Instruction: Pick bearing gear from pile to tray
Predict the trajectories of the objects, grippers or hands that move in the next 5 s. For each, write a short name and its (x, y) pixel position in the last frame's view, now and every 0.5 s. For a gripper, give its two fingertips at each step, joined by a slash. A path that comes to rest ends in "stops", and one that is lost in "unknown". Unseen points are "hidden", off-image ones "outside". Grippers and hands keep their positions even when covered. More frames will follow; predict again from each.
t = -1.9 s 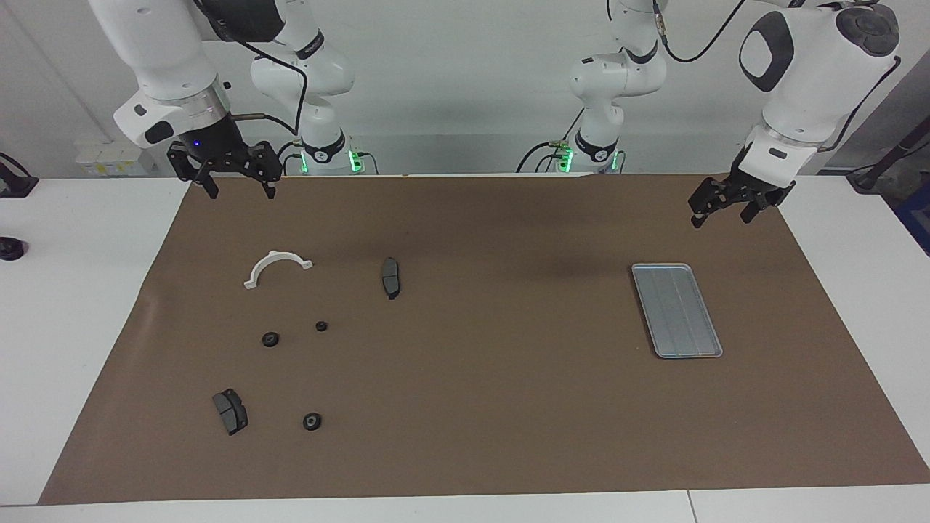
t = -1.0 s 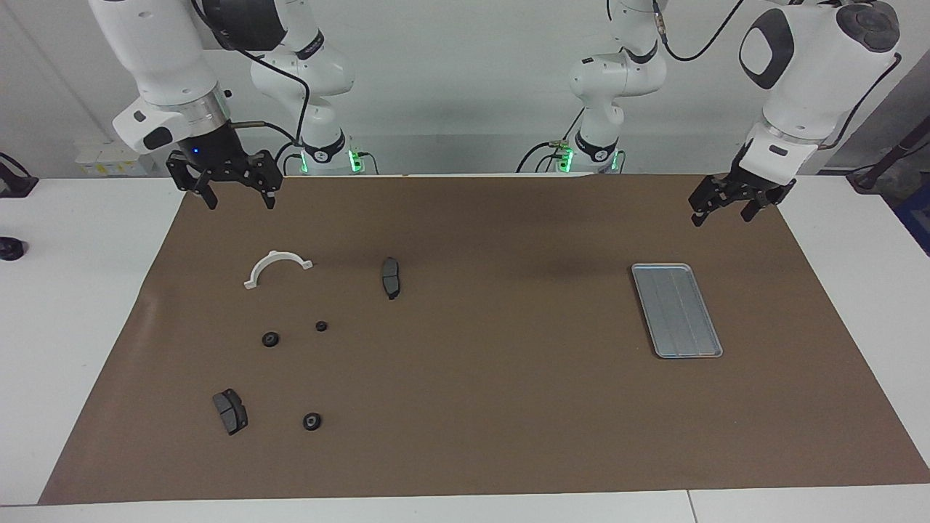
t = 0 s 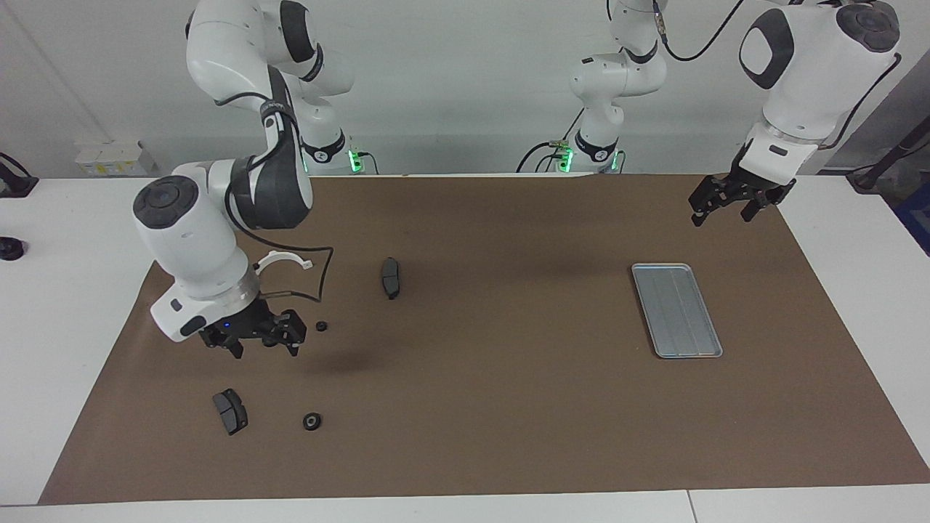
black bearing gear: (311, 421) (311, 421) (311, 421) (311, 421) (311, 421) (311, 421) (310, 417) (332, 392) (419, 338) (501, 303) (525, 293)
robot's right gripper: (241, 353)/(292, 351) (262, 404)/(311, 401) (283, 416)/(330, 412) (286, 421)/(329, 418) (292, 426)/(327, 423) (296, 429)/(326, 426) (301, 428)/(319, 426) (302, 401)/(320, 400) (403, 341)/(419, 342) (495, 309)/(511, 309) (522, 299)/(536, 298)

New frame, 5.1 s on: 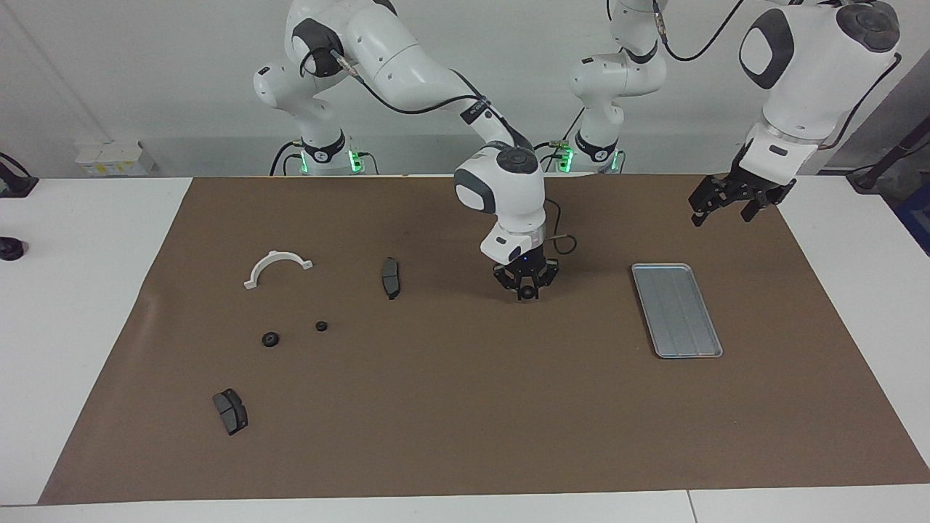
black bearing gear: (527, 292) (526, 290) (526, 289) (526, 289) (526, 289) (526, 289) (526, 289) (526, 289) (526, 289) (538, 294) (589, 302)
small black bearing gear: (321, 325) (321, 325) (321, 325) (321, 325) (321, 325) (321, 325) (321, 325) (322, 324) (325, 322) (337, 318) (389, 306)
robot's left gripper: (700, 221)/(746, 216) (705, 221)/(751, 216) (665, 227)/(710, 221) (564, 241)/(610, 238) (520, 269)/(561, 269) (506, 281)/(544, 282) (506, 290)/(539, 291) (511, 287)/(537, 288) (518, 285)/(532, 285) (522, 287)/(535, 287) (604, 310)/(616, 308)
robot's right gripper: (521, 299)/(535, 298) (514, 290)/(547, 288) (457, 297)/(500, 297) (374, 305)/(418, 306) (306, 321)/(350, 320) (300, 326)/(341, 326) (306, 330)/(344, 330) (314, 329)/(336, 329) (319, 324)/(329, 324) (326, 320)/(336, 320) (381, 306)/(391, 307)

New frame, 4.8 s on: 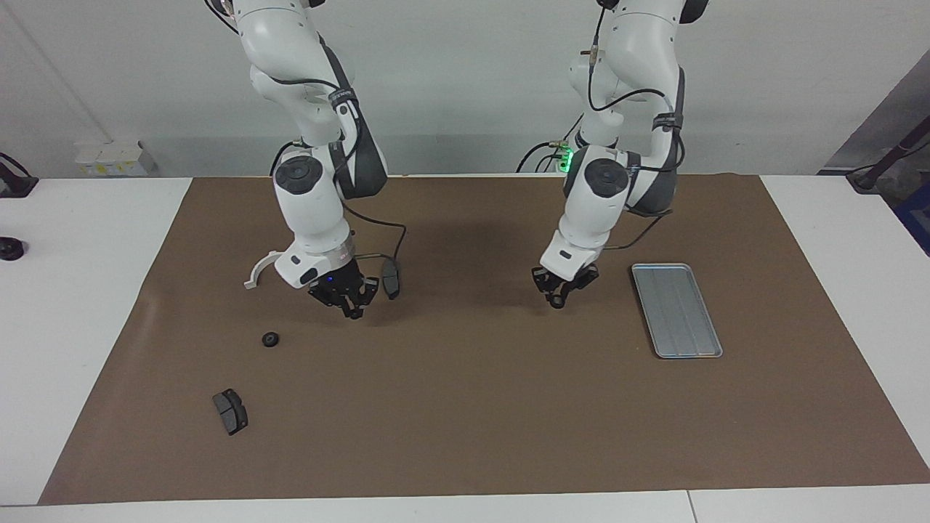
black bearing gear: (557, 301) (627, 304) (681, 307) stops
small black bearing gear: (355, 314) (430, 298) (500, 286) (522, 288) (519, 289) (517, 291) (517, 291) (517, 291) (517, 291) (517, 291) (544, 300)
robot's left gripper: (552, 299)/(565, 298) (663, 311)/(676, 310) (677, 301)/(689, 300) (671, 299)/(700, 299) (644, 309)/(684, 309) (574, 314)/(614, 313) (516, 303)/(548, 304) (508, 293)/(530, 294) (509, 289)/(525, 290) (511, 288)/(520, 289) (523, 294)/(532, 294)
robot's right gripper: (351, 314)/(361, 314) (419, 295)/(429, 295) (500, 287)/(509, 288) (520, 289)/(529, 289) (507, 289)/(533, 290) (456, 303)/(497, 306) (361, 316)/(406, 318) (264, 341)/(310, 341) (248, 354)/(291, 354) (251, 346)/(292, 345) (260, 342)/(285, 341)

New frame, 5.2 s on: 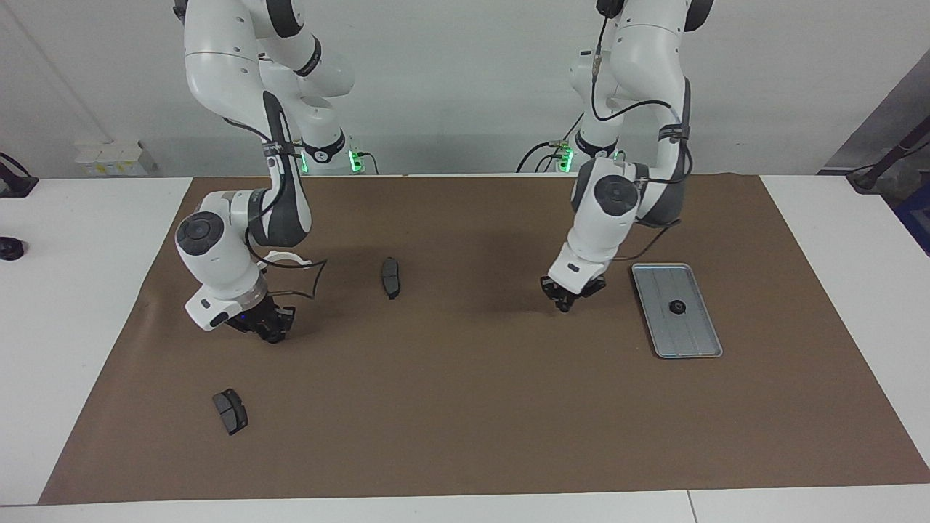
small black bearing gear: (564, 307) (650, 317) (666, 320) stops
black bearing gear: (273, 336) (290, 329) (380, 308) (460, 291) (507, 286) stops
robot's left gripper: (558, 304)/(568, 304) (648, 313)/(657, 312) (659, 310)/(676, 309) (637, 314)/(672, 313) (585, 315)/(620, 315) (567, 317)/(599, 316) (526, 312)/(555, 313) (505, 303)/(528, 305) (503, 293)/(521, 294) (497, 287)/(514, 288) (499, 285)/(513, 285)
robot's right gripper: (266, 337)/(281, 337) (279, 332)/(295, 331) (373, 311)/(388, 311) (457, 291)/(472, 292) (504, 287)/(518, 288) (492, 285)/(529, 286) (436, 283)/(477, 286) (333, 268)/(378, 272) (230, 233)/(280, 238) (199, 210)/(253, 214) (206, 203)/(259, 207)

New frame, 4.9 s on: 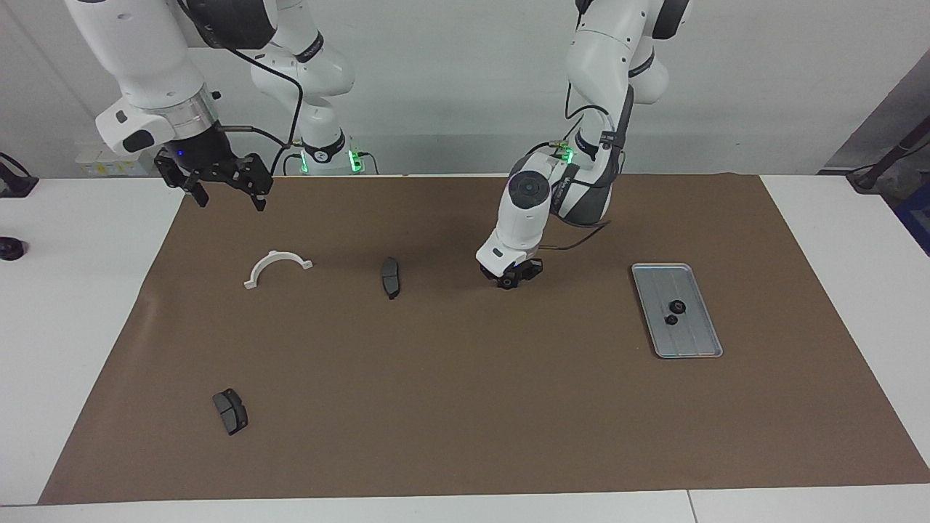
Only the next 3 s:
black bearing gear: (507, 282) (534, 295) (617, 311) (655, 297) stops
robot's left gripper: (499, 285)/(513, 285) (525, 299)/(539, 297) (625, 319)/(639, 316) (655, 300)/(669, 298) (650, 289)/(676, 288) (684, 269)/(727, 266) (705, 235)/(752, 233)

